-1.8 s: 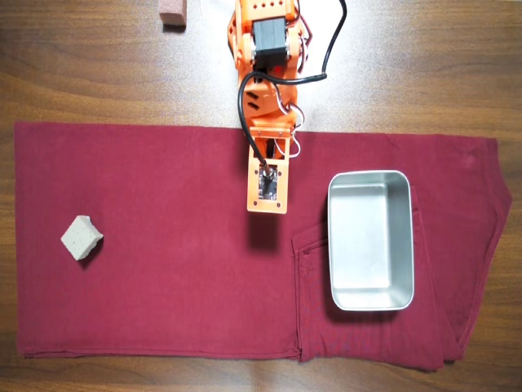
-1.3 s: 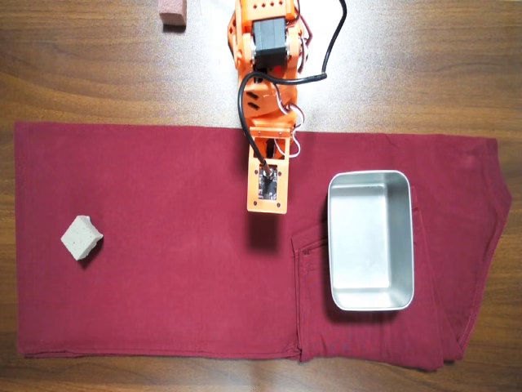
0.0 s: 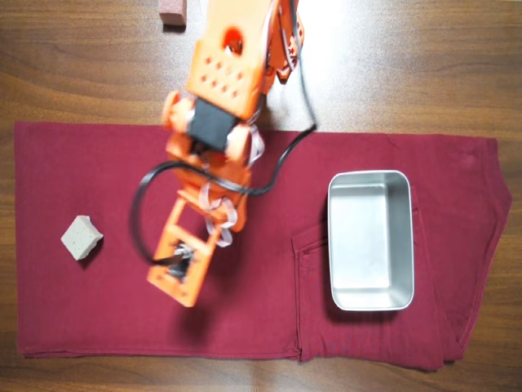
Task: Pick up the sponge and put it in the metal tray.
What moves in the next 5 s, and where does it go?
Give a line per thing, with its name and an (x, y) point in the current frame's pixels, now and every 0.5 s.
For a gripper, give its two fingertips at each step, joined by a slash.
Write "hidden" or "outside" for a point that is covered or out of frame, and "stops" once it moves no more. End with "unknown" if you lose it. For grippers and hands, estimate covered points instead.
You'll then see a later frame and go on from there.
grey sponge: (82, 238) hidden (82, 238) (82, 238) hidden (197, 280) hidden hidden (358, 261) stops
orange gripper: (206, 233)/(197, 229) (123, 269)/(82, 216) (97, 262)/(70, 208) (95, 272)/(72, 219) (90, 247)/(73, 224) (211, 286)/(182, 274) (347, 269)/(313, 272) (388, 255)/(349, 263) (375, 261)/(330, 268) (330, 226)/(301, 230) (286, 192)/(273, 193)

